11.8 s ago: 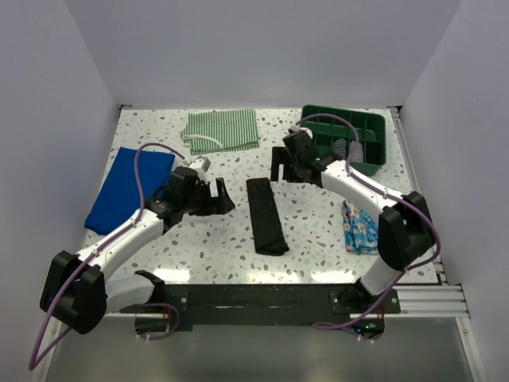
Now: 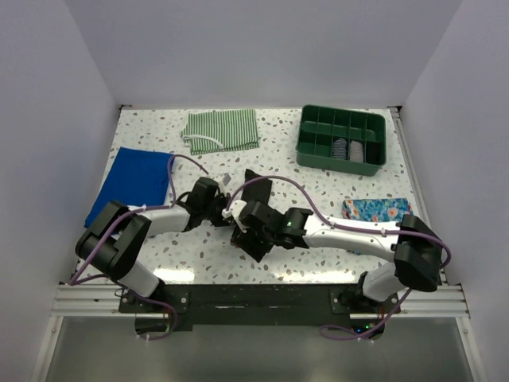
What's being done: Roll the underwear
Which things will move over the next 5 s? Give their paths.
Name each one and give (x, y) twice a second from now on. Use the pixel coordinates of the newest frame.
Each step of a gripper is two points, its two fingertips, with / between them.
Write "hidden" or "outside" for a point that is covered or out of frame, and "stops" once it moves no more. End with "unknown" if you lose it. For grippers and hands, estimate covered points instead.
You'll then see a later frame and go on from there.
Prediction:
robot's left gripper: (240, 222)/(240, 222) (241, 222)/(241, 222) (241, 222)/(241, 222) (241, 222)/(241, 222) (241, 222)/(241, 222) (241, 222)/(241, 221) (241, 222)/(241, 221) (241, 222)/(241, 222) (241, 222)/(241, 221) (241, 222)/(241, 222) (230, 217)/(243, 217)
robot's right gripper: (250, 253)/(259, 237) (246, 253)/(254, 236) (243, 251)/(250, 234) (247, 251)/(253, 235) (245, 247)/(252, 230) (244, 250)/(252, 230) (244, 251)/(251, 231) (243, 250)/(248, 234) (245, 247)/(249, 237) (245, 243)/(247, 239) (244, 241)/(245, 237)

